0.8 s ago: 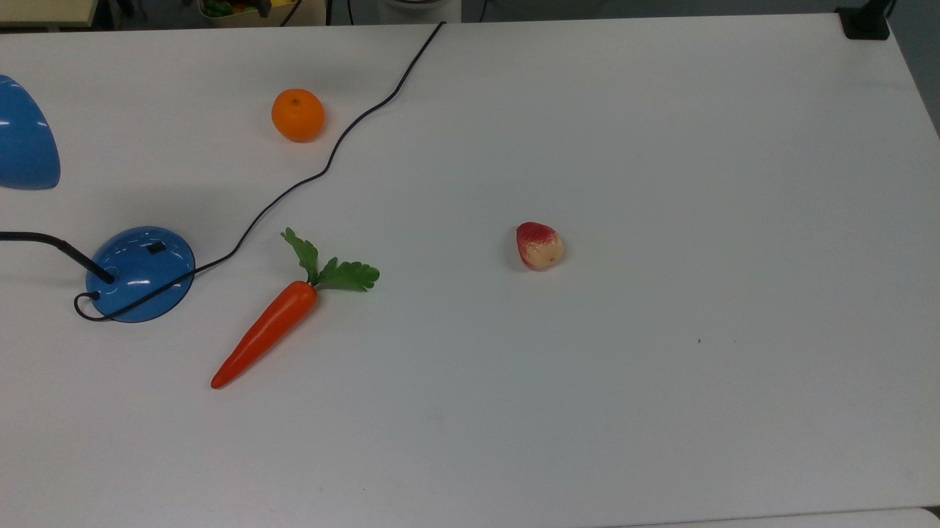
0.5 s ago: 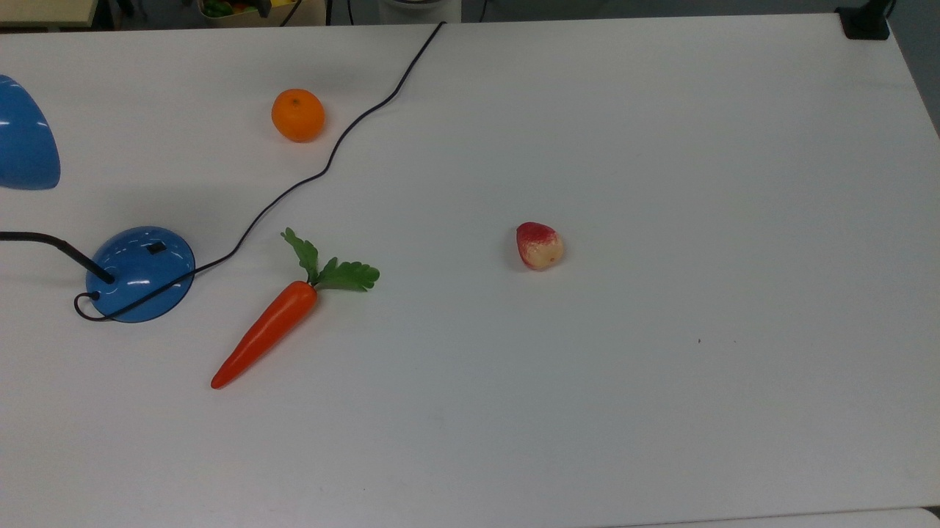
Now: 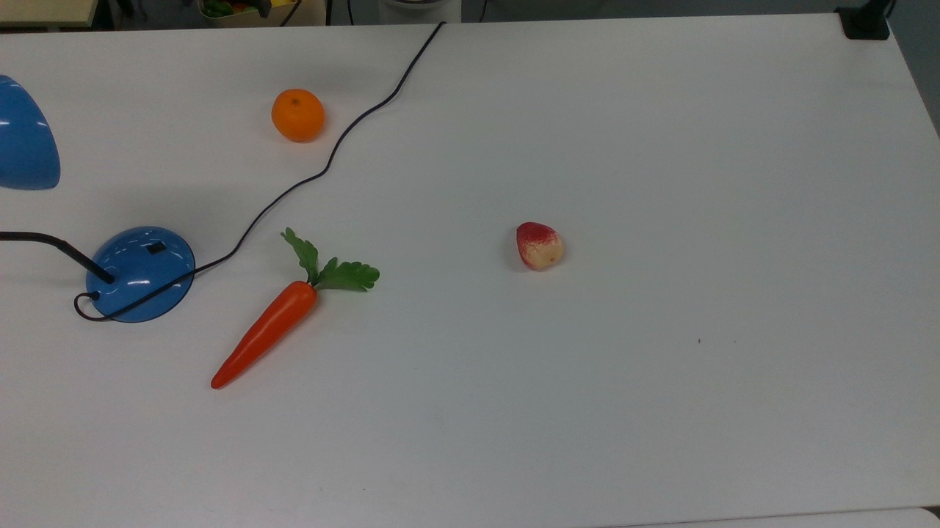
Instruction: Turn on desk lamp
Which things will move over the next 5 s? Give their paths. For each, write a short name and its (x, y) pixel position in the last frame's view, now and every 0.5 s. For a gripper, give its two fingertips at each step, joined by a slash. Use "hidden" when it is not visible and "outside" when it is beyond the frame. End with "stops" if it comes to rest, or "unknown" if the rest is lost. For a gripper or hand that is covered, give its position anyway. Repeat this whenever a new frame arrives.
gripper: (190, 2)/(261, 13) (202, 9)/(253, 16) (218, 23)/(223, 24) (169, 64)/(171, 65) (144, 134)/(146, 135) (163, 198)/(165, 199) (161, 226)/(162, 227) (157, 236)/(158, 237) stops

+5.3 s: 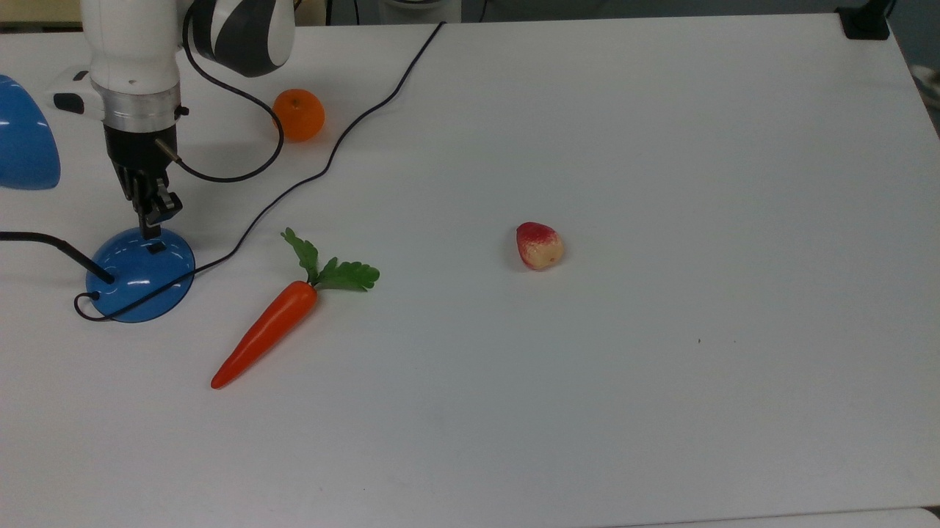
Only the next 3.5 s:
gripper: (151, 234)/(152, 235) (148, 241)/(148, 241) (149, 244)/(149, 244) (147, 247)/(147, 247) (141, 250)/(142, 250) (134, 233)/(134, 234) (194, 153)/(207, 162) (207, 48)/(273, 66)

